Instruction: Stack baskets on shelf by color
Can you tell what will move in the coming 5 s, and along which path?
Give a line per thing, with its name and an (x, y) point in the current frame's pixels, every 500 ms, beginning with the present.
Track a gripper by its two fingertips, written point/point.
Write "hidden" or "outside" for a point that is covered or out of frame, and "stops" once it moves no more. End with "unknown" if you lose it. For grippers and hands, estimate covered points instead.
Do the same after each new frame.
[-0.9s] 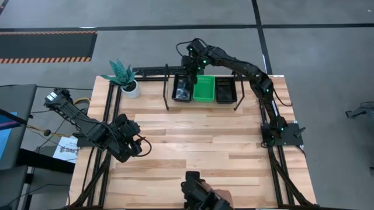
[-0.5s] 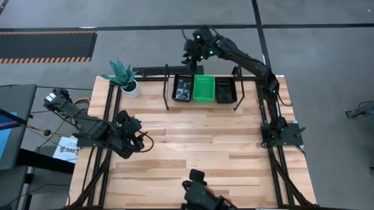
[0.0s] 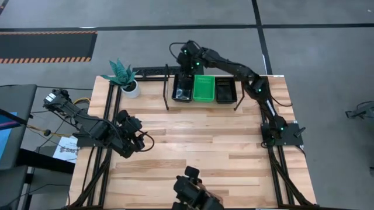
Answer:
robot's left gripper: (142, 122)/(147, 132) (142, 121)/(147, 131) (144, 120)/(148, 130) (153, 109)/(154, 121) (151, 106)/(153, 115) (152, 112)/(154, 120) (148, 108)/(149, 117) (146, 112)/(147, 120) stops
robot's right gripper: (179, 70)/(181, 66) (180, 69)/(182, 65) (207, 62)/(208, 57) (231, 84)/(231, 78) (231, 105)/(232, 101) (230, 113)/(230, 109) (229, 118)/(229, 114) (229, 115)/(230, 111) (228, 121)/(229, 116) (234, 117)/(235, 112) (233, 117)/(234, 112)

